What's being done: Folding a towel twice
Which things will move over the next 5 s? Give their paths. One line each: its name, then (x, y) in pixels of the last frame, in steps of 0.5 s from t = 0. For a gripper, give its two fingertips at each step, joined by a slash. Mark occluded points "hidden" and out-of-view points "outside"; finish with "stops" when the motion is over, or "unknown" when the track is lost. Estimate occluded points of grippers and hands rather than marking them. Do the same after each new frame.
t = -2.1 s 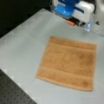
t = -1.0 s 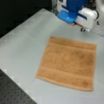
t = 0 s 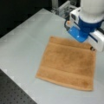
gripper: (80, 39)/(92, 50) (85, 50)/(95, 63) (86, 58)/(95, 71) (87, 67)/(96, 82) (87, 75)/(97, 90) (85, 80)/(96, 95) (87, 83)/(97, 97) (86, 83)/(96, 97) (86, 82)/(96, 96) (85, 83)/(95, 97) (85, 84)/(94, 97)

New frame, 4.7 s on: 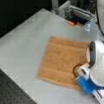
tan towel: (69, 63) (69, 63) (69, 63) (69, 63) (69, 63) (68, 62) (68, 61) (68, 59) (68, 56) (69, 52) (69, 52)
gripper: (85, 84)/(94, 97) (85, 84)/(95, 97) (86, 85)/(94, 96) (89, 89)/(90, 91) (89, 87)/(89, 88) (85, 79)/(85, 79) (83, 73)/(83, 73) (85, 66)/(85, 66) (83, 53)/(83, 54) (86, 42)/(86, 43) (87, 41)/(87, 42)

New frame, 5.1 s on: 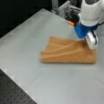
tan towel: (70, 51) (71, 49) (72, 48) (71, 49) (71, 50) stops
gripper: (87, 41)/(87, 41) (89, 37)/(89, 38) (92, 36)/(92, 37) (90, 41)/(91, 42) (92, 40)/(92, 40) (91, 36)/(93, 43) (92, 34)/(96, 42) (93, 40)/(100, 50) (91, 48)/(99, 59) (91, 55)/(99, 66) (90, 55)/(100, 66)

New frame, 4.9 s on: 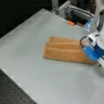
tan towel: (71, 51) (71, 51) (71, 51) (71, 51) (71, 51) (71, 51) (70, 50) (66, 48) (62, 47) (59, 45) (57, 45)
gripper: (91, 55)/(100, 67) (89, 55)/(99, 66) (90, 56)/(100, 67) (89, 56)/(99, 67) (90, 57)/(98, 65) (93, 60)/(95, 62) (92, 58)/(93, 58) (82, 53)/(82, 53) (68, 45)/(69, 46) (58, 40)/(59, 40) (52, 42)/(53, 42)

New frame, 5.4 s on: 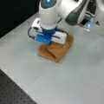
tan towel: (56, 46) (55, 46) (54, 47) (53, 47) (53, 47) (53, 48) stops
gripper: (49, 43)/(49, 44) (45, 47)/(46, 47) (45, 51)/(46, 51) (45, 52)/(45, 52) (43, 52)/(44, 52) (39, 50)/(45, 52) (37, 48)/(47, 52) (37, 45)/(47, 49) (38, 41)/(48, 45) (41, 38)/(51, 43) (46, 37)/(55, 43)

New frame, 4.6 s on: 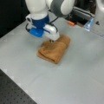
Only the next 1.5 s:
gripper: (42, 38)/(52, 43) (46, 37)/(56, 43) (47, 38)/(57, 43) (50, 38)/(58, 45)

